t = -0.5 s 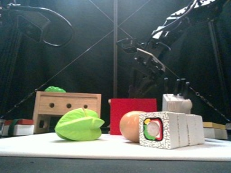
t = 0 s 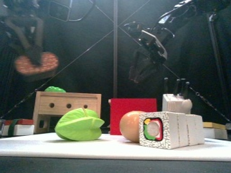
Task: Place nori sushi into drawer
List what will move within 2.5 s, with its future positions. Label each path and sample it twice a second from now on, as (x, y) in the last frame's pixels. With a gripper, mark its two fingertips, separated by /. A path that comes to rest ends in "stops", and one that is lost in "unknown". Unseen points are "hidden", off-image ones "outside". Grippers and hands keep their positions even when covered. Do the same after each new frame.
nori sushi with orange roe: (37, 67) (95, 71) (118, 82) (127, 92) (129, 98) (129, 99)
left gripper: (38, 66)/(32, 72) (98, 69)/(89, 76) (120, 80)/(112, 87) (130, 91)/(121, 97) (132, 98)/(122, 103) (132, 98)/(122, 103)
right gripper: (130, 79)/(136, 82) (137, 83)/(143, 86) (138, 85)/(144, 87) (139, 86)/(145, 89) stops

